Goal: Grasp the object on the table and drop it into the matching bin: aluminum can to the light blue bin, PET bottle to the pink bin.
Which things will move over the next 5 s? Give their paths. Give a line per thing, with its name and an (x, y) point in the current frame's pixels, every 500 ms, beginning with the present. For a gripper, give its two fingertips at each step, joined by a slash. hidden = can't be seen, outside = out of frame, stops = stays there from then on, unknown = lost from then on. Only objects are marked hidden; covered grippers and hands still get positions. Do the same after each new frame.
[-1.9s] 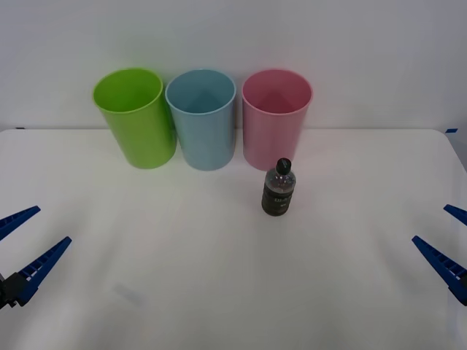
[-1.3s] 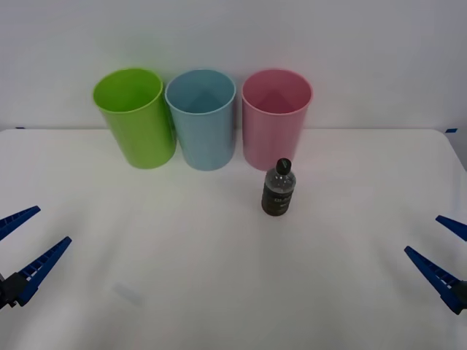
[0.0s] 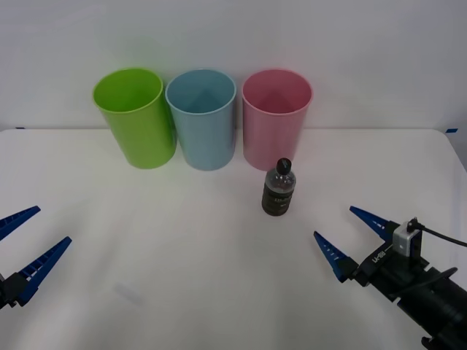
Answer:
PET bottle with black cap: (279, 188) (279, 188) (279, 188) (279, 188) (279, 188) (279, 188) (281, 186) (289, 185) (300, 174) (311, 151) (323, 122)
robot's right gripper: (318, 232)/(351, 209) (295, 222)/(329, 202) (273, 209)/(307, 192) (261, 198)/(295, 182) (256, 192)/(290, 177) (262, 189)/(285, 179) (270, 185)/(277, 182) (276, 182)/(283, 178) (287, 174)/(295, 169) (303, 153)/(311, 148) (343, 121)/(351, 116)

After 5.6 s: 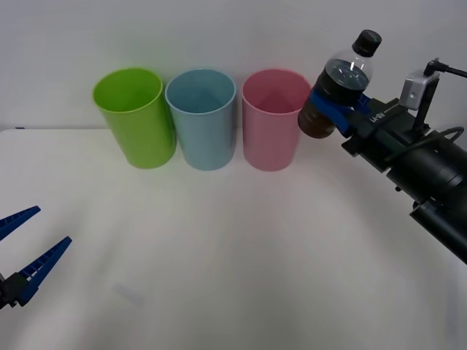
PET bottle with black cap: (338, 87) (310, 64) (293, 50) (287, 47) (280, 81) (273, 117) (271, 125) stops
robot's right gripper: (318, 86)/(326, 83) (294, 64)/(301, 61) (279, 51)/(286, 49) (274, 48)/(282, 47) (262, 52)/(299, 44) (267, 62)/(305, 52) (286, 91)/(324, 75) (317, 143)/(354, 122) (350, 206)/(388, 177) (373, 265)/(410, 229) (380, 311)/(408, 269)

